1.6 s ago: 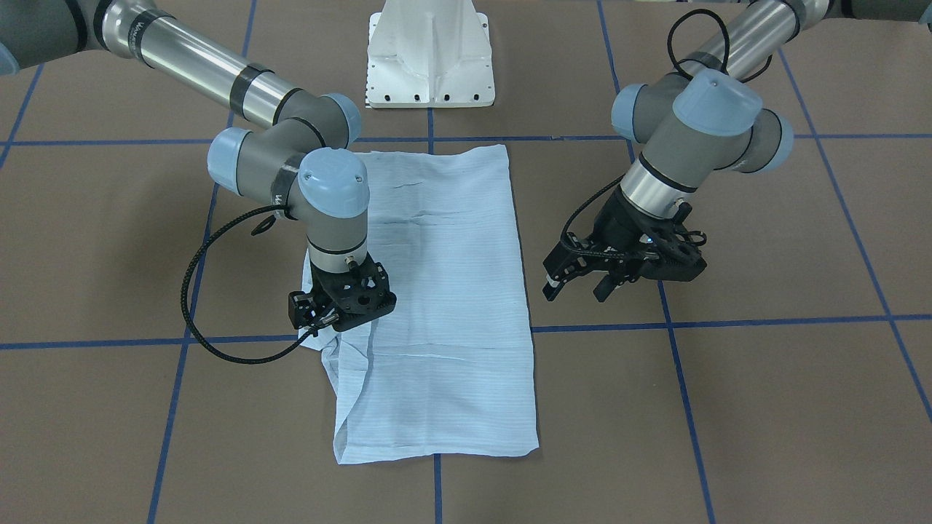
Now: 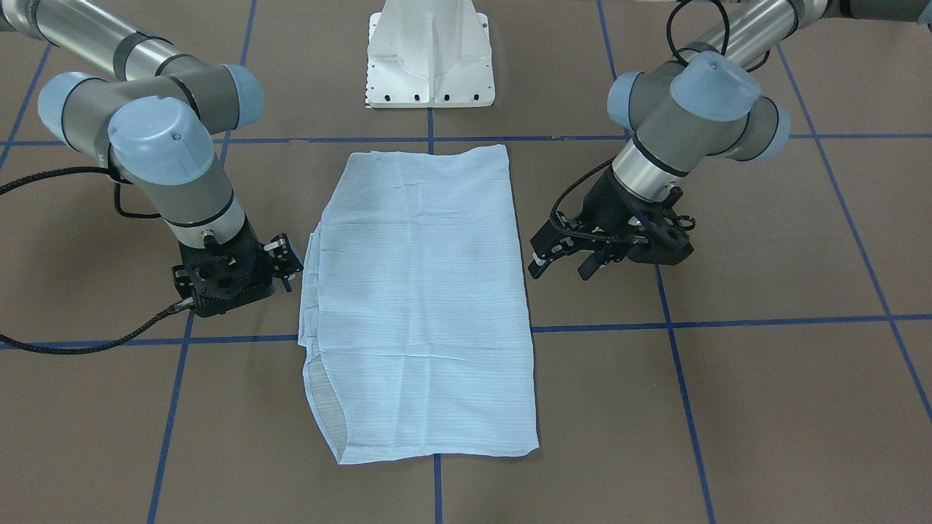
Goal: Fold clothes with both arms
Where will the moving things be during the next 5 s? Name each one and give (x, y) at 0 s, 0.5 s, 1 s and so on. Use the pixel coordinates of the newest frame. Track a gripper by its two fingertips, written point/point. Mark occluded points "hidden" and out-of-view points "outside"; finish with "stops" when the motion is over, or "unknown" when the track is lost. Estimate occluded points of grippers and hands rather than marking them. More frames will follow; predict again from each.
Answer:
robot's left gripper: (579, 277)/(533, 275) (543, 213)/(498, 212) (518, 177)/(478, 181) (509, 157)/(473, 162) (511, 157)/(477, 162) (509, 158)/(480, 164) (499, 162)/(488, 164) (493, 161)/(493, 161) (492, 157)/(491, 157) stops
robot's right gripper: (286, 291)/(226, 311) (277, 246)/(218, 263) (295, 198)/(238, 210) (305, 186)/(249, 197) (307, 185)/(251, 196) (306, 186)/(251, 197) (307, 186)/(251, 197) (324, 178)/(270, 186) (369, 161)/(322, 155) (385, 158)/(345, 144) (392, 164)/(352, 148)

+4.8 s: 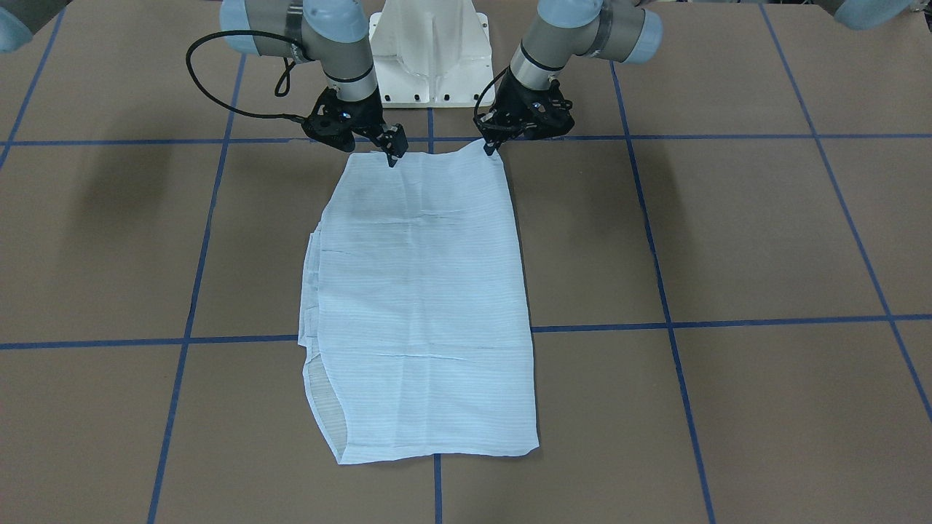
robot's right gripper: (392, 165)/(352, 149) (390, 164)/(351, 148) (391, 165)/(352, 149) (392, 166)/(353, 150) (393, 166)/(354, 150) (394, 163)/(354, 148) (393, 165)/(354, 149) (391, 168)/(352, 153) (389, 169)/(354, 155) (386, 168)/(361, 158) (379, 166)/(370, 162)

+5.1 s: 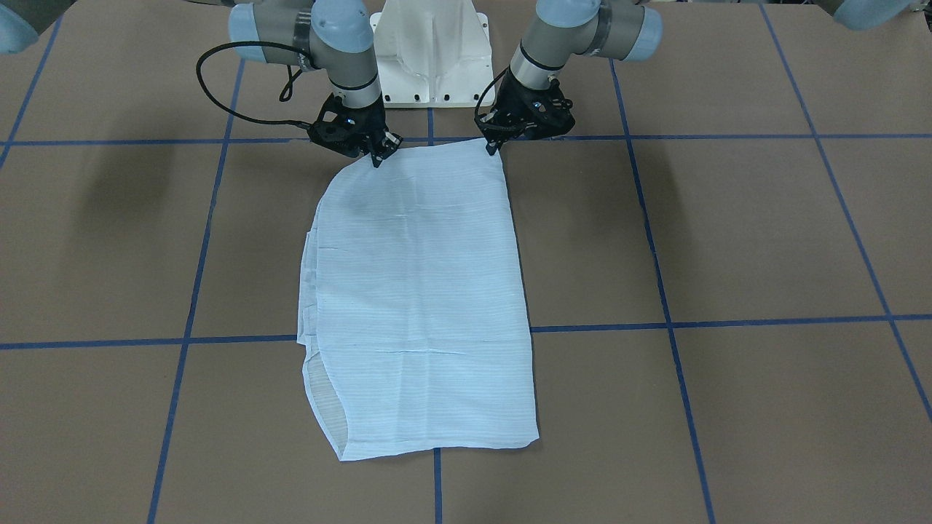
light blue striped shirt: (419, 303) (420, 295) (421, 287) (419, 252) (417, 220) (419, 220) (421, 220) (422, 231) (421, 240) (420, 247) (419, 255)
robot's left gripper: (490, 153)/(490, 153) (487, 148)/(487, 148) (485, 132)/(485, 132) (484, 102)/(484, 102) (482, 47)/(481, 47) (483, 42)/(483, 42) (483, 79)/(483, 79) (486, 109)/(485, 109) (491, 163)/(490, 163) (492, 210)/(492, 210) (494, 243)/(494, 243)
robot's right gripper: (378, 165)/(372, 163) (378, 161)/(377, 161) (378, 145)/(377, 145) (369, 112)/(368, 111) (373, 61)/(372, 61) (372, 79)/(371, 79) (367, 132)/(366, 132) (367, 166)/(366, 166) (377, 190)/(376, 190) (376, 223)/(375, 222) (381, 252)/(379, 251)

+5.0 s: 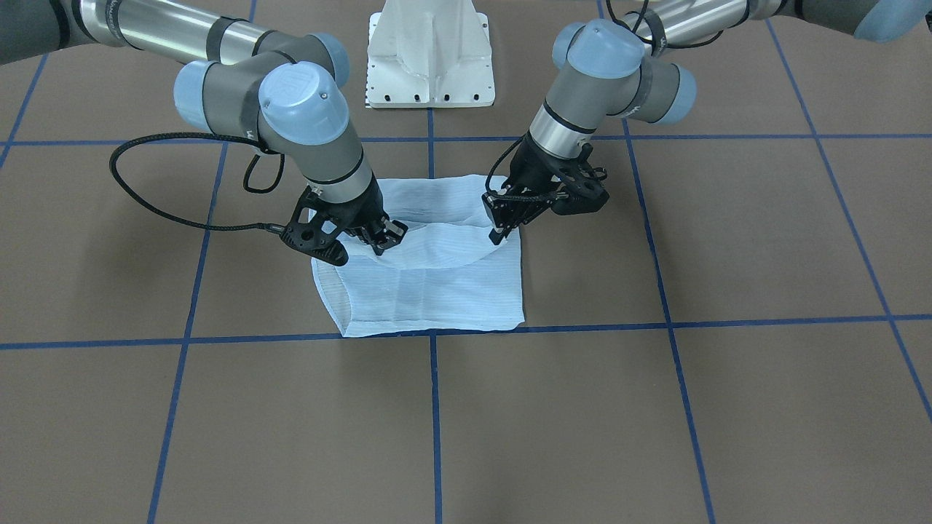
robot's left gripper: (494, 242)/(494, 242) (498, 253)/(497, 254) (532, 274)/(500, 281) (570, 283)/(527, 291) (598, 292)/(554, 300) (602, 293)/(558, 301) (604, 292)/(560, 301) (617, 298)/(572, 305) (692, 300)/(643, 300) (839, 290)/(781, 281) outside/(908, 254)
robot's right gripper: (381, 251)/(379, 250) (387, 275)/(381, 273) (401, 288)/(359, 273) (436, 255)/(387, 247) (439, 252)/(390, 256) (439, 282)/(389, 289) (436, 321)/(382, 328) (419, 350)/(359, 357) (282, 386)/(213, 396) (30, 389)/outside outside

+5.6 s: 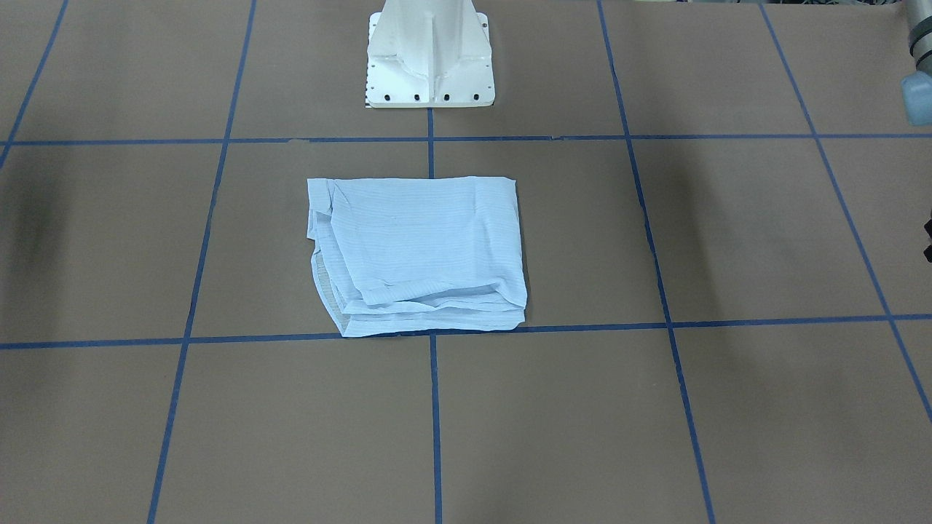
robot's left gripper: outside/(930, 260) outside outside outside outside stops

